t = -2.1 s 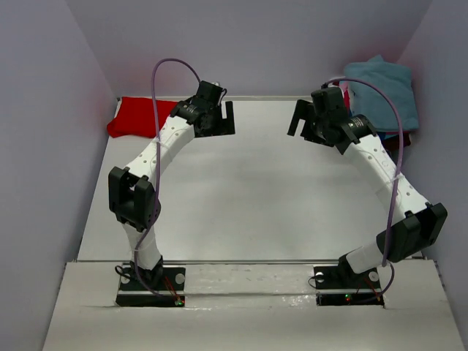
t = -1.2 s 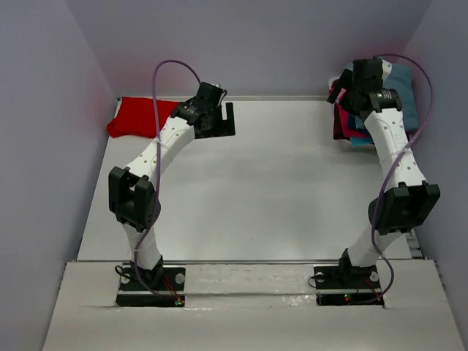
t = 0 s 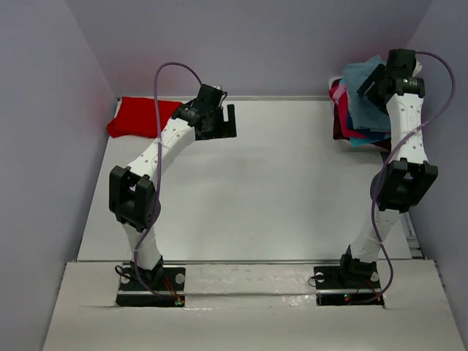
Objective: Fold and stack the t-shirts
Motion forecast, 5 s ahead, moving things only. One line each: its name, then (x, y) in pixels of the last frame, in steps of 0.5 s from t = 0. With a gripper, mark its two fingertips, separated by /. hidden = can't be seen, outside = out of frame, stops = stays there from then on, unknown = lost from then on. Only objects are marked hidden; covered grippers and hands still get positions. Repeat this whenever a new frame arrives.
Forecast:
blue-grey t-shirt: (381, 96) (377, 97) (356, 106) (325, 128) (327, 146) (271, 151) (250, 189) (249, 189) (248, 190) (245, 190) (240, 190)
robot's left gripper: (210, 137)/(233, 135) (212, 139)/(235, 136) (212, 140)/(235, 138) (209, 140)/(232, 138) (193, 118)/(219, 112) (188, 128)/(213, 122) (183, 125)/(209, 117) (183, 145)/(208, 137) (185, 144)/(209, 136) (164, 129)/(189, 117) (167, 128)/(191, 117)
robot's right gripper: (362, 95)/(380, 107) (363, 108)/(363, 109) (358, 105)/(358, 105) (332, 104)/(333, 104) (329, 122)/(330, 122) (288, 114)/(289, 114) (269, 131)/(293, 131) (240, 197)/(254, 193) (232, 208)/(245, 205) (226, 213)/(237, 209) (232, 211)/(233, 210)

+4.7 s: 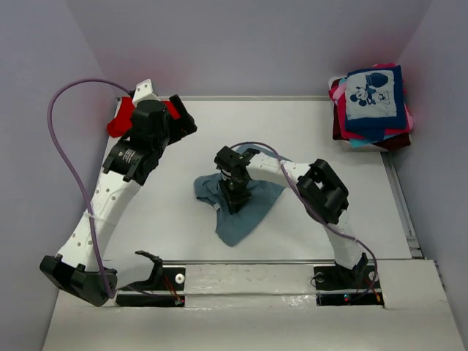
blue-grey t-shirt: (243, 190) (239, 191) (243, 179) (255, 163) (271, 139) (283, 111) (247, 150) (287, 149) (252, 164) (232, 163) (263, 178)
robot's left gripper: (166, 129)/(191, 118) (167, 128)/(192, 117) (166, 132)/(190, 121) (186, 154)/(209, 146) (189, 163)/(210, 152) (186, 174)/(208, 164) (188, 174)/(209, 164) (189, 174)/(211, 165) (177, 168)/(196, 158) (179, 175)/(198, 166) (185, 177)/(205, 168)
robot's right gripper: (230, 213)/(235, 212) (228, 199)/(228, 199) (228, 155)/(229, 155) (263, 113)/(263, 113) (291, 73)/(291, 73) (302, 33)/(302, 33) (253, 84)/(253, 84) (304, 65)/(304, 65) (228, 102)/(229, 102) (251, 101)/(251, 101) (298, 109)/(298, 109)

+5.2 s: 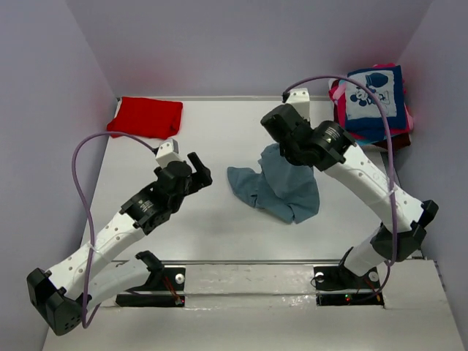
blue-grey t-shirt: (281, 186) (281, 188) (281, 191) (281, 191) (281, 191) (281, 191) (281, 191) (281, 191) (277, 189) (261, 180) (254, 178)
robot's left gripper: (187, 178)/(208, 169) (206, 186)/(227, 180) (216, 181)/(236, 176) (220, 176)/(237, 170) (218, 182)/(231, 176) (231, 181)/(239, 176) (234, 182)/(234, 182) (234, 182)/(234, 182) (230, 177)/(230, 177) (208, 150)/(208, 150) (180, 137)/(180, 137)
robot's right gripper: (294, 139)/(294, 139) (286, 151)/(314, 153) (294, 153)/(322, 159) (274, 161)/(300, 164) (268, 164)/(295, 167) (268, 166)/(294, 169) (263, 173)/(288, 175) (276, 191)/(294, 192) (287, 205)/(293, 206) (285, 176)/(285, 176) (296, 158)/(297, 158)

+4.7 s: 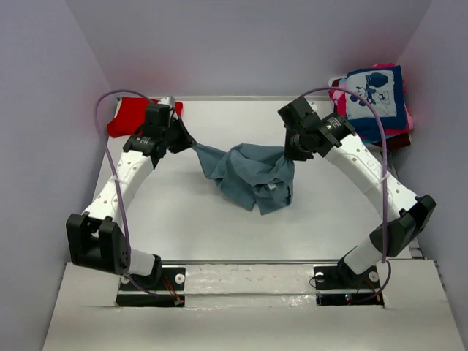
blue-grey t-shirt: (252, 174) (256, 181) (256, 187) (239, 186) (222, 179) (222, 175) (221, 166) (236, 173) (249, 165) (254, 162) (254, 162)
robot's left gripper: (194, 141)/(194, 141) (164, 136)/(164, 136) (148, 145)/(148, 145) (127, 142)/(127, 142) (110, 133)/(110, 133) (116, 116)/(116, 116) (132, 106)/(132, 106) (173, 126)/(173, 126) (187, 131)/(187, 131) (184, 137)/(204, 129) (178, 128)/(199, 119)
robot's right gripper: (291, 156)/(292, 156) (308, 158)/(308, 159) (319, 165)/(320, 165) (317, 165)/(318, 165) (314, 160)/(314, 160) (313, 153)/(314, 153) (293, 148)/(293, 148) (281, 154)/(281, 154) (292, 121)/(292, 122) (275, 135)/(297, 138) (263, 158)/(285, 159)

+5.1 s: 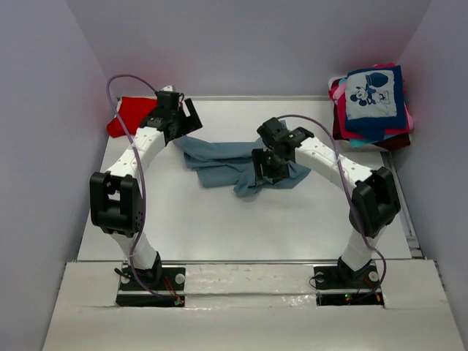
robot's left gripper: (178, 134)/(199, 125) (178, 142)/(199, 133) (178, 142)/(199, 133) (179, 142)/(200, 133) (179, 142)/(200, 134) (180, 149)/(199, 142) (196, 171)/(199, 170) (192, 191)/(208, 188) (202, 191)/(216, 187) (204, 182)/(207, 181) (206, 187)/(206, 187)
robot's right gripper: (258, 182)/(274, 181) (251, 187)/(266, 186) (242, 189)/(257, 187) (240, 191)/(254, 190) (247, 190)/(247, 190) (246, 132)/(246, 132) (263, 126)/(263, 126) (261, 127)/(261, 127) (262, 128)/(263, 128) stops

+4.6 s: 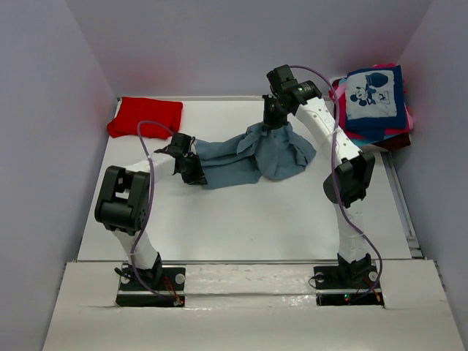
blue-grey t-shirt: (254, 155) (244, 161) (235, 166) (230, 173) (228, 181) (225, 187) stops
robot's left gripper: (205, 182)/(206, 182) (203, 191)/(203, 191) (199, 211)/(199, 211) (194, 232)/(194, 232) (190, 247)/(190, 247) (181, 238)/(199, 231) (191, 195)/(207, 188) (181, 169)/(195, 162) (174, 170)/(187, 162) stops
robot's right gripper: (264, 129)/(264, 129) (265, 123)/(265, 123) (272, 121)/(272, 121) (274, 113)/(274, 113) (270, 115)/(270, 115) (258, 113)/(278, 114) (268, 123)/(290, 127) (279, 193)/(294, 195) (276, 200)/(290, 202) (275, 186)/(289, 189) (276, 185)/(290, 187)

